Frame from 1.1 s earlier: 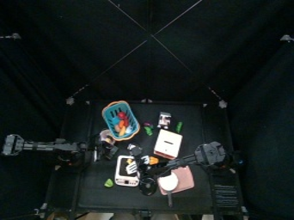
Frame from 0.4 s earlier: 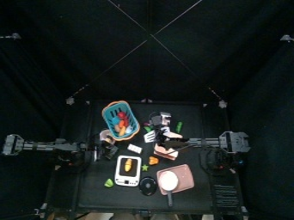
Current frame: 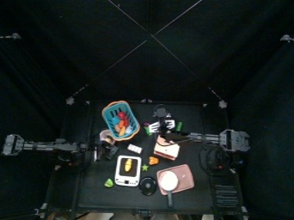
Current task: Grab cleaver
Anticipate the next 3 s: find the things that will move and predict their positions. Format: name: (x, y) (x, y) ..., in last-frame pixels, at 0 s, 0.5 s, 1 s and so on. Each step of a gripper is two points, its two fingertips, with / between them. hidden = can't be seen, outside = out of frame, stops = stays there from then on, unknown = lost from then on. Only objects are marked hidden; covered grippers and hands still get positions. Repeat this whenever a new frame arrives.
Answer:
robot's right gripper: (151, 122)/(162, 119) (153, 119)/(163, 117) (154, 118)/(165, 117) (157, 118)/(163, 117) stops

